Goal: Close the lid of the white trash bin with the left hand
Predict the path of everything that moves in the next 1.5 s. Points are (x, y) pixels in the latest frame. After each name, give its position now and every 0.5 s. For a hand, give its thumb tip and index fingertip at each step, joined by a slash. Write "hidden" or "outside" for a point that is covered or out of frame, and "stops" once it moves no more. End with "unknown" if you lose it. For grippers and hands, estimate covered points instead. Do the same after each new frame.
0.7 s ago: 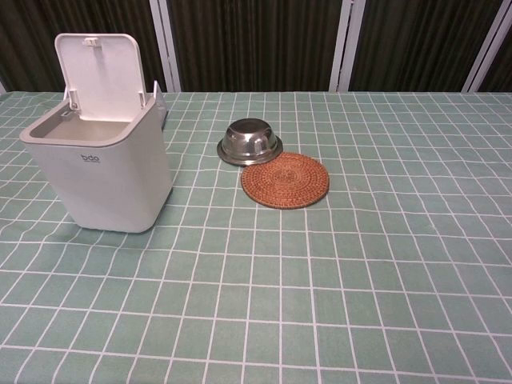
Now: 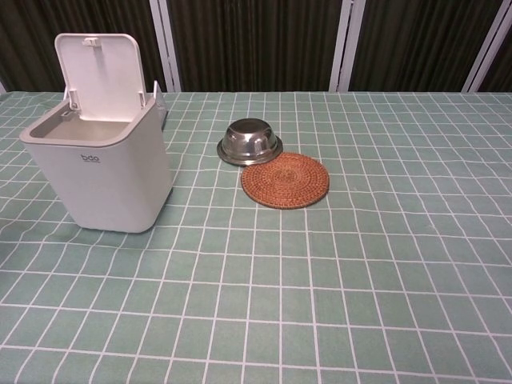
white trash bin lid: (102, 78) (102, 78) (96, 78) (90, 121)
left robot hand: outside (75, 26)/(97, 6) (79, 63)/(96, 33) (49, 142)/(87, 129)

